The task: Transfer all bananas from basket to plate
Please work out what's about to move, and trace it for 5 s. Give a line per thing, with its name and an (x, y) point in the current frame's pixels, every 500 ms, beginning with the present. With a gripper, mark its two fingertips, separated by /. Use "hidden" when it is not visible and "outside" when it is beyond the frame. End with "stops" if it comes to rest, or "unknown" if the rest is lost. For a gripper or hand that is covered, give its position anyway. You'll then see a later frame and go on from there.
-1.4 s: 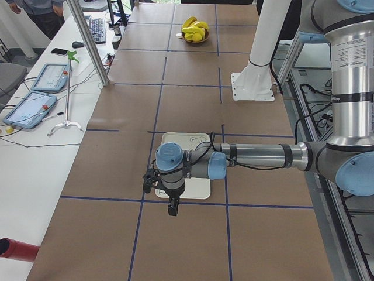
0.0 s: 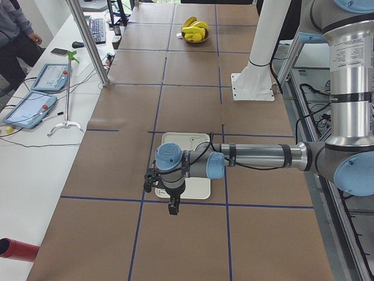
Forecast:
yellow banana: (189, 23) (189, 23) (189, 23) (189, 23) (189, 23) (189, 23) (188, 23) (188, 22) (187, 21) (185, 17) (182, 13)
robot's left gripper: (176, 211)/(180, 191) (177, 212)/(181, 192) (177, 212)/(181, 191) (177, 212)/(181, 192) (178, 212)/(181, 192) (178, 212)/(181, 192) (178, 212)/(181, 192) (178, 212)/(181, 192) (177, 212)/(181, 192) (176, 210)/(180, 189) (162, 196)/(169, 177)
robot's right gripper: (197, 1)/outside (195, 2)/outside (196, 8)/(191, 3) (199, 12)/(191, 8) (200, 18)/(192, 14) (198, 20)/(191, 18) (197, 22)/(191, 19) (196, 22)/(191, 20) (195, 21)/(191, 20) (192, 12)/(189, 10) (190, 8)/(188, 6)

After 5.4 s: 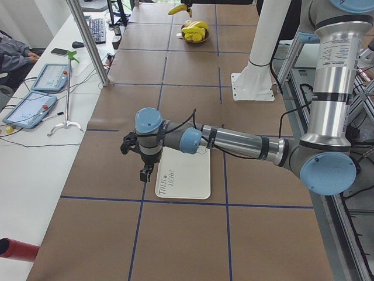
yellow banana: (180, 9) (180, 22) (182, 36) (184, 48) (185, 56) (185, 60) (185, 61) (185, 61) (185, 61) (185, 61) (183, 66)
robot's left gripper: (148, 180)/(157, 163) (146, 165)/(153, 148) (155, 141)/(160, 125) (163, 113)/(166, 97) (170, 85)/(172, 70) (176, 71)/(176, 55) (179, 68)/(178, 53) (180, 69)/(179, 54) (180, 66)/(180, 58) (180, 65)/(180, 59) (180, 67)/(179, 62)
robot's right gripper: (189, 12)/(187, 11) (189, 26)/(188, 24) (193, 41)/(192, 39) (192, 53)/(190, 52) (193, 60)/(191, 60) (193, 65)/(192, 65) (193, 69)/(192, 68) (193, 69)/(192, 68) (193, 69)/(192, 69) (193, 68)/(192, 68) (194, 65)/(192, 66)

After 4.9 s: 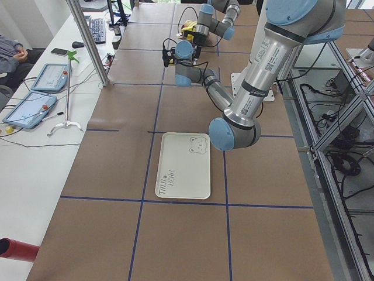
yellow banana: (185, 62) (180, 77) (176, 97) (176, 128) (176, 153) (178, 169) (179, 184) stops
robot's left gripper: (180, 66)/(179, 61) (176, 75)/(176, 70) (165, 96)/(163, 91) (166, 130)/(164, 125) (173, 159)/(171, 154) (174, 180)/(172, 174) (173, 190)/(171, 184) (172, 189)/(169, 178) (170, 172)/(167, 155) (164, 159)/(162, 142) (163, 157)/(162, 140)
robot's right gripper: (194, 66)/(192, 66) (195, 63)/(193, 63) (196, 53)/(196, 51) (195, 46)/(196, 39) (191, 37)/(191, 30) (191, 28)/(188, 21) (191, 26)/(189, 20) (192, 26)/(189, 20) (194, 23)/(191, 16) (197, 20)/(195, 14) (197, 24)/(198, 18)

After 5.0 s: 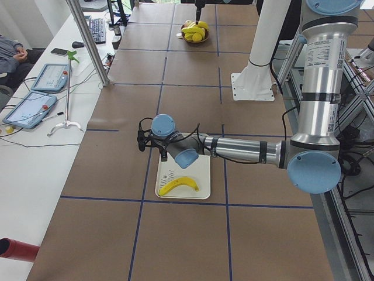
bright yellow banana: (194, 30) (194, 30) (194, 30) (195, 30) (194, 29) (193, 28) (191, 30) (186, 37) (186, 45) (187, 53) (188, 62)
robot's left gripper: (163, 157)/(162, 140) (163, 157)/(162, 139) (164, 157)/(162, 140) (164, 157)/(162, 140) (164, 157)/(163, 140) (165, 157)/(163, 140) (164, 155)/(163, 137) (159, 141)/(160, 124) (157, 118)/(157, 101) (165, 94)/(163, 78) (168, 77)/(166, 61)
robot's right gripper: (197, 24)/(198, 18) (199, 32)/(200, 25) (201, 34)/(201, 28) (201, 35)/(201, 29) (201, 34)/(201, 31) (200, 33)/(200, 30) (198, 32)/(198, 29) (191, 40)/(191, 38) (193, 52)/(193, 51) (196, 60)/(195, 60) (195, 66)/(194, 66)

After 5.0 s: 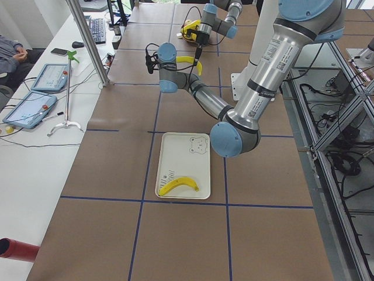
bright yellow banana: (188, 62) (188, 63) (188, 64) (188, 64) (188, 64) (188, 65) (185, 70) (183, 75) (182, 82) (186, 96) (189, 110)
robot's left gripper: (168, 77)/(166, 61) (175, 69)/(171, 54) (179, 70)/(176, 56) (180, 70)/(177, 59) (180, 69)/(177, 60) (179, 68)/(177, 61) (179, 69)/(177, 64) (176, 73)/(175, 68) (169, 84)/(167, 79) (173, 95)/(171, 91) (179, 117)/(176, 113)
robot's right gripper: (195, 66)/(194, 66) (193, 69)/(193, 69) (193, 69)/(194, 70) (194, 70)/(194, 70) (194, 70)/(194, 70) (194, 70)/(194, 70) (194, 69)/(194, 70) (195, 64)/(195, 65) (193, 53)/(195, 53) (192, 46)/(193, 41) (190, 35)/(189, 29)

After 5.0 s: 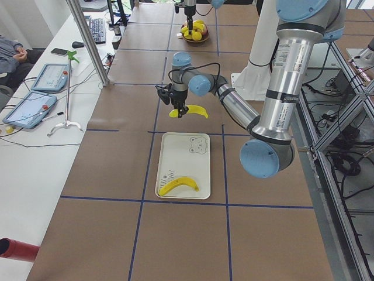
bright yellow banana: (189, 111) (185, 132) (180, 153) (177, 171) stops
robot's left gripper: (179, 117)/(176, 113) (170, 140)/(167, 136) (166, 166)/(162, 161) (167, 179)/(163, 174) (167, 179)/(159, 166) (164, 164)/(159, 147) (165, 149)/(164, 131) (166, 146)/(166, 129) stops
robot's right gripper: (190, 35)/(189, 29) (191, 29)/(189, 23) (191, 29)/(189, 23) (191, 28)/(190, 23) (192, 28)/(190, 22) (195, 23)/(192, 17) (200, 20)/(198, 14) (198, 22)/(198, 16) (198, 27)/(198, 20) (199, 30)/(199, 22) (200, 30)/(199, 25)

